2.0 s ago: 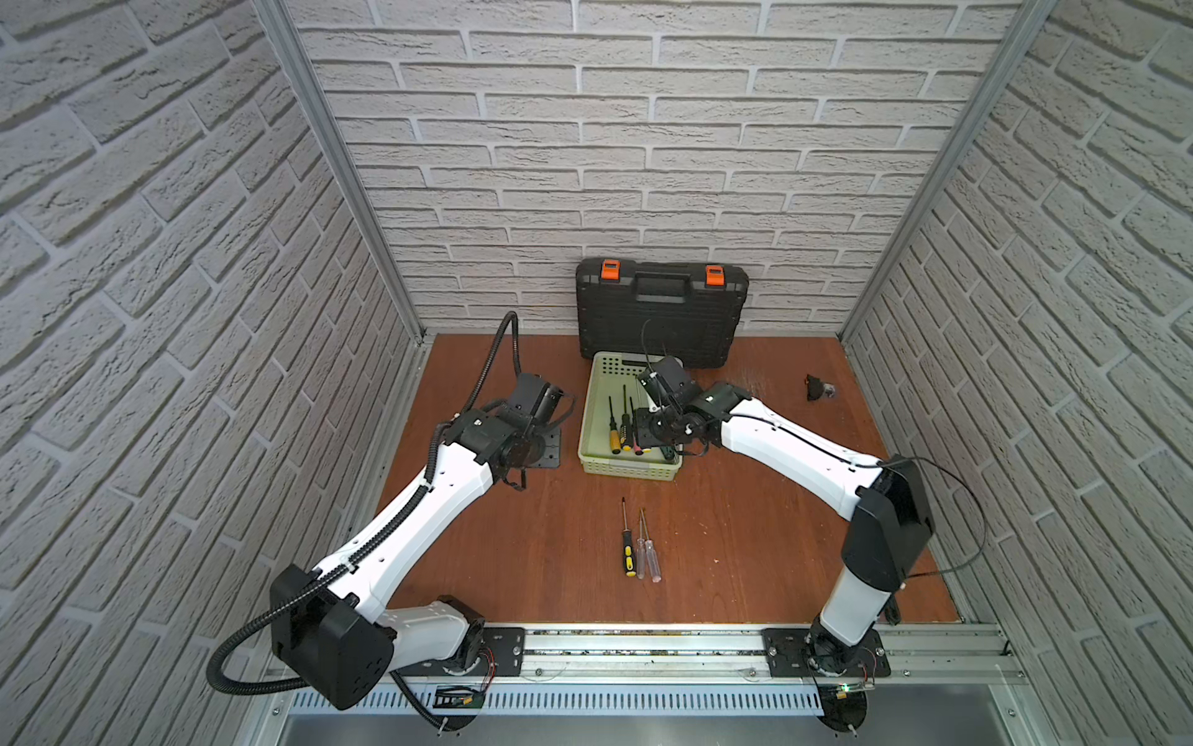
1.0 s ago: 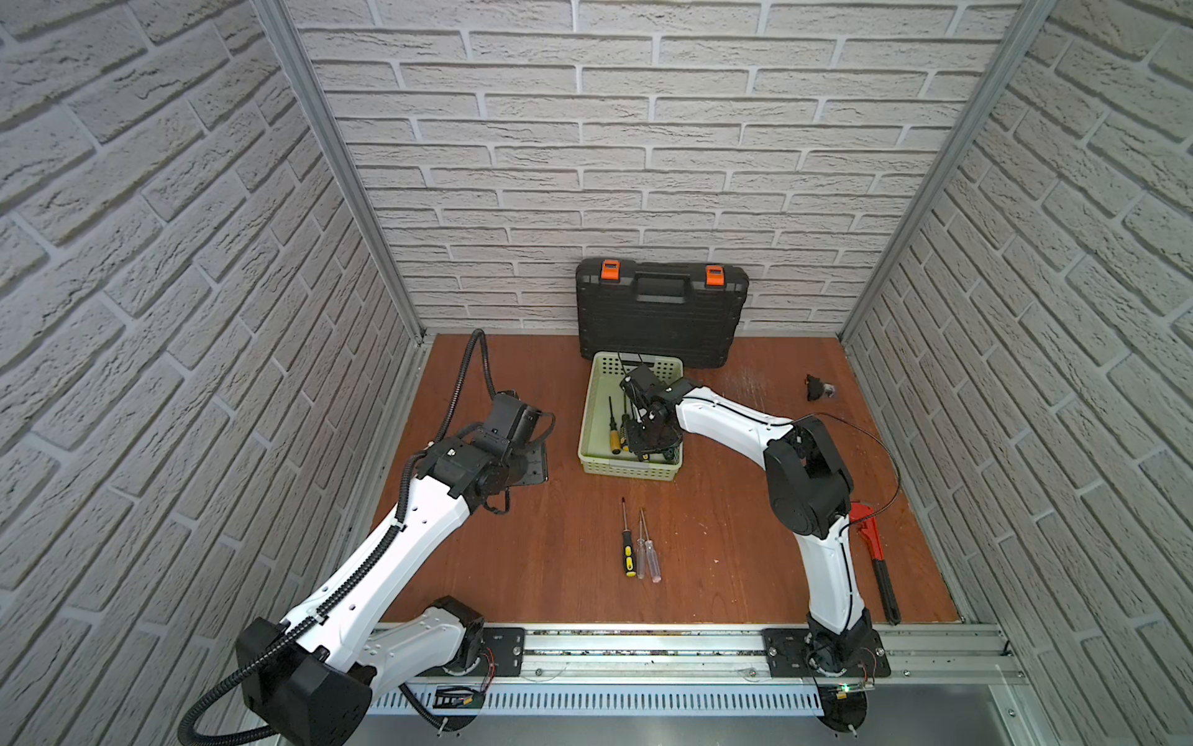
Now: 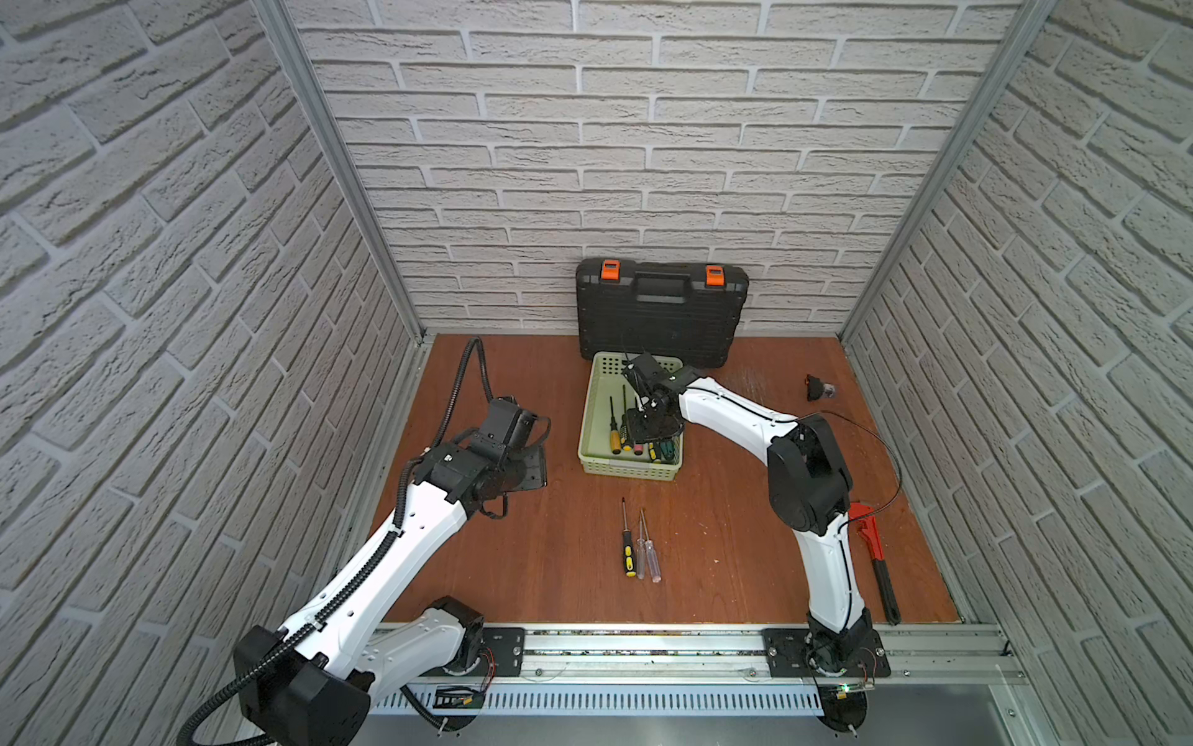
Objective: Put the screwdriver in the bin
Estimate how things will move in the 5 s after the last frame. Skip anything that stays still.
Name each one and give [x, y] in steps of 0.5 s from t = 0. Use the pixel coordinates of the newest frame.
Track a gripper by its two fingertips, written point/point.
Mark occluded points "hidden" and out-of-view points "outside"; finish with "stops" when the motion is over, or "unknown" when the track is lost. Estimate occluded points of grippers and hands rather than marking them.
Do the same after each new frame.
black and yellow screwdriver: [626, 539] [626, 539] [626, 539] [625, 538] [622, 536] [612, 535] hidden hidden hidden [615, 425] hidden
robot's left gripper: [509, 471]/[540, 463] [564, 523]/[590, 521] [612, 559]/[636, 559] [613, 557]/[635, 556] [613, 556]/[626, 556] [605, 555]/[617, 555] [593, 531]/[605, 529] [608, 427]/[619, 425] [610, 426]/[621, 425] [613, 439]/[622, 438] [616, 447]/[626, 446]
robot's right gripper: [636, 434]/[648, 433] [647, 416]/[661, 414] [668, 470]/[681, 467] [677, 476]/[690, 473] [675, 475]/[687, 472] [674, 477]/[687, 474] [671, 457]/[684, 454] [672, 453]/[685, 450] [679, 462]/[692, 460] [678, 471]/[691, 468] [673, 477]/[685, 474]

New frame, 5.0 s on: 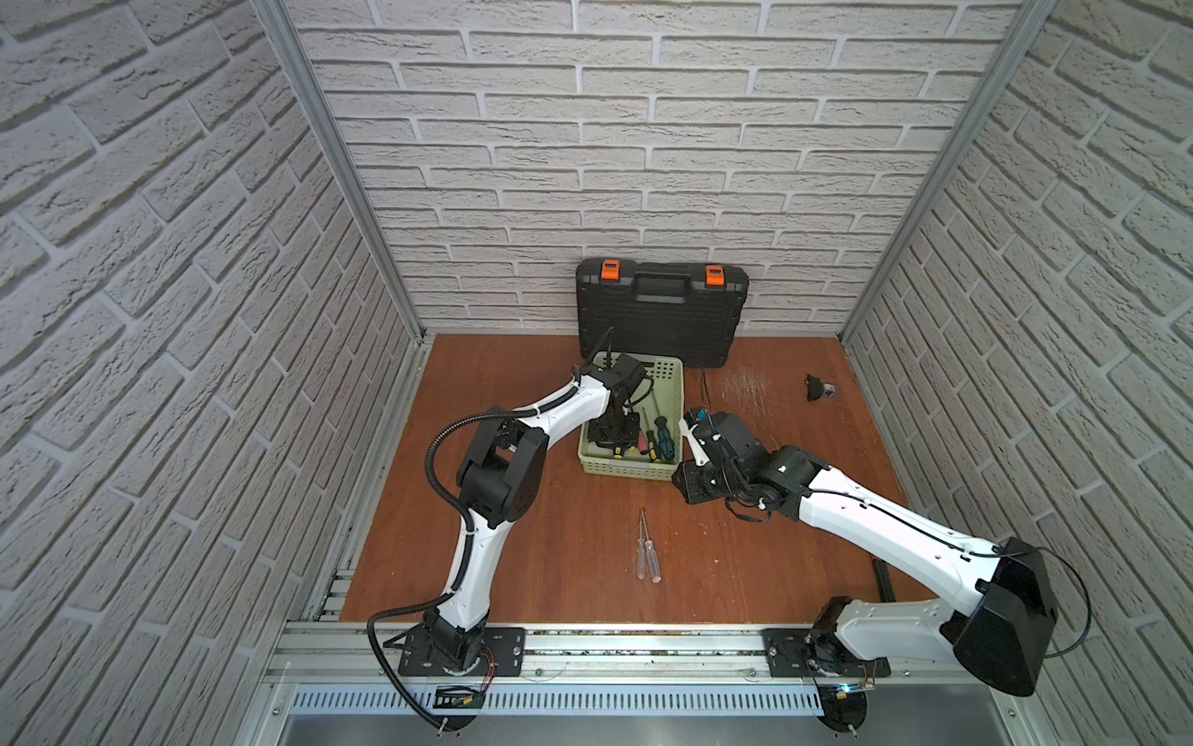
robot's left gripper: [616, 447]/[626, 446] [613, 435]/[630, 433] [591, 437]/[610, 433] [567, 447]/[587, 441] [564, 448]/[583, 441] [562, 447]/[581, 440] [560, 443]/[579, 436] [563, 431]/[582, 423] [560, 438]/[580, 430] [551, 458]/[571, 449] [547, 468]/[566, 459]
robot's right gripper: [673, 477]/[685, 474] [668, 482]/[681, 479] [658, 531]/[674, 525] [644, 567]/[660, 561] [648, 568]/[661, 563] [651, 563]/[658, 561] [663, 548]/[671, 546] [690, 532]/[698, 529] [679, 476]/[687, 475] [643, 434]/[649, 434] [636, 446]/[642, 446]

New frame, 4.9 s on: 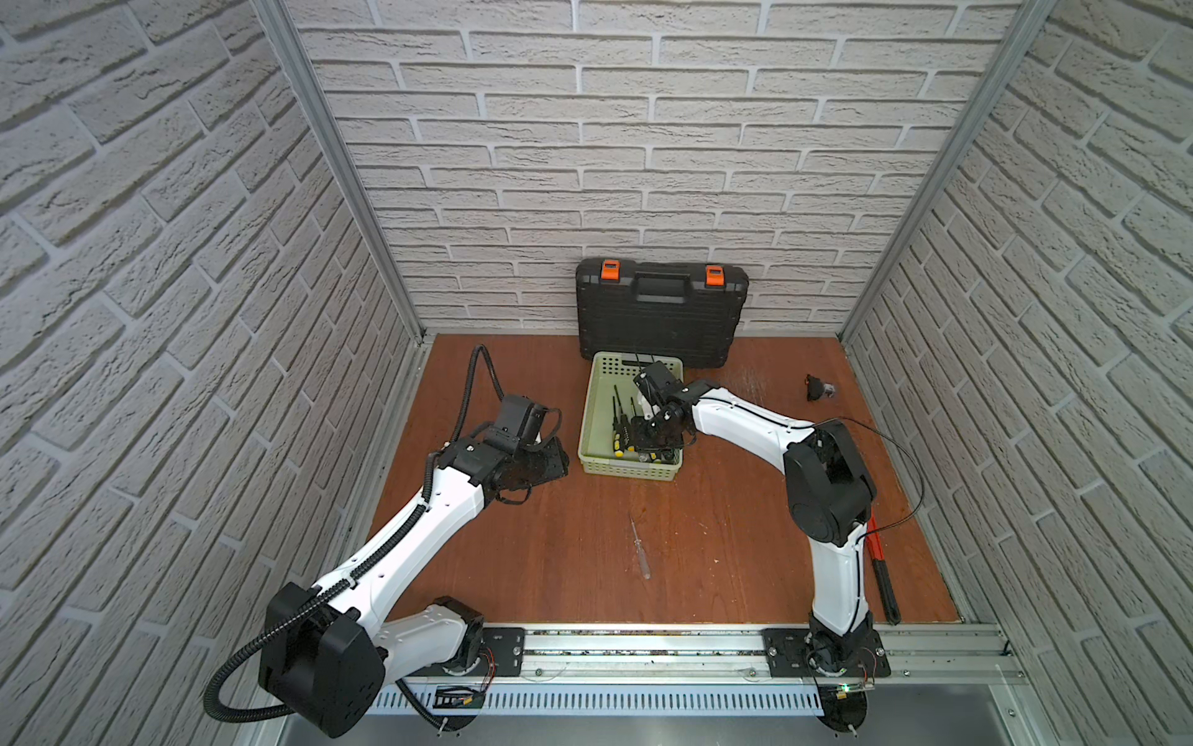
robot's left gripper: [547, 468]/[566, 459] [547, 468]/[567, 458] [548, 471]/[567, 462] [579, 511]/[601, 506] [621, 559]/[645, 556] [631, 563]/[652, 560] [639, 561]/[644, 561] [629, 565]/[635, 565] [623, 483]/[628, 483] [630, 423]/[635, 422] [641, 435]/[645, 435]
robot's right gripper: [636, 445]/[642, 445] [635, 450]/[643, 450] [632, 442]/[644, 442] [647, 422]/[660, 421] [677, 450]/[691, 447] [686, 469]/[699, 467] [686, 465]/[699, 463] [690, 464]/[703, 462] [689, 451]/[702, 449] [679, 450]/[691, 448] [674, 454]/[686, 452]

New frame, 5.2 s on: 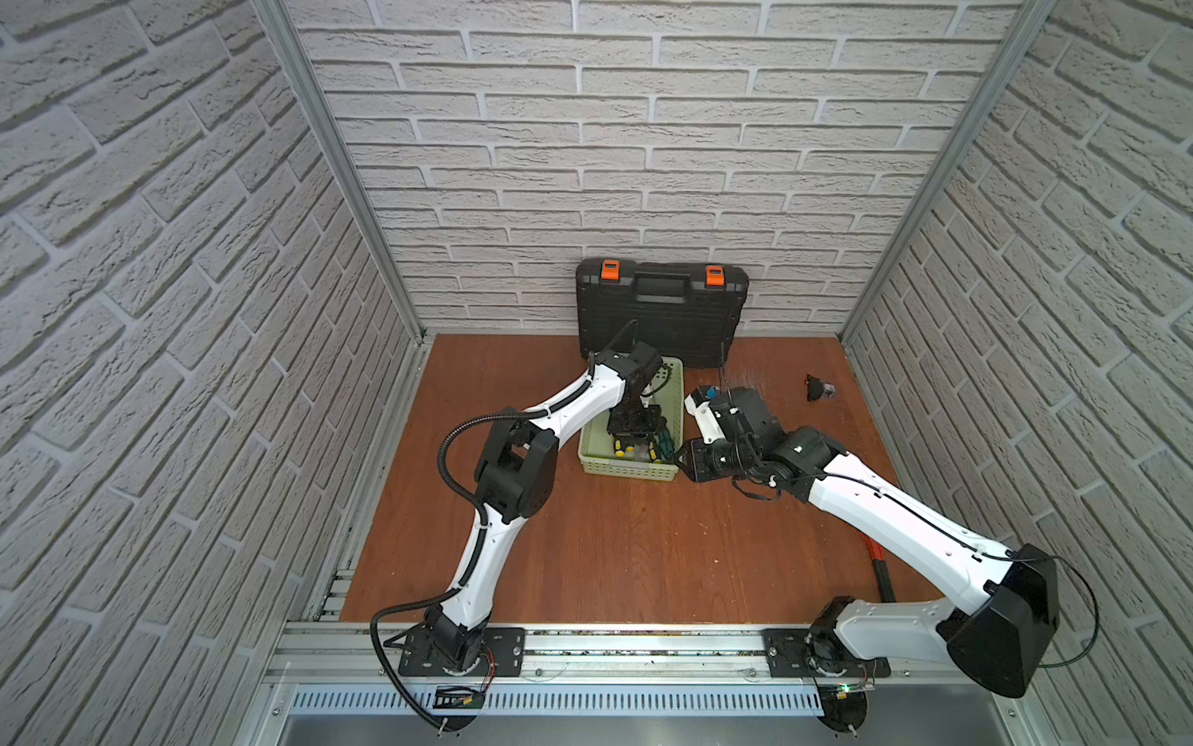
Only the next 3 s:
robot's left gripper: [644, 443]/[648, 442] [638, 446]/[651, 445] [616, 421]/[651, 418] [482, 427]/[529, 416] [436, 448]/[482, 438] stops
robot's right gripper: [673, 456]/[686, 454] [676, 457]/[688, 455] [683, 441]/[702, 437] [741, 406]/[792, 399] [750, 436]/[796, 431] [746, 446]/[789, 444] [744, 435]/[787, 432]

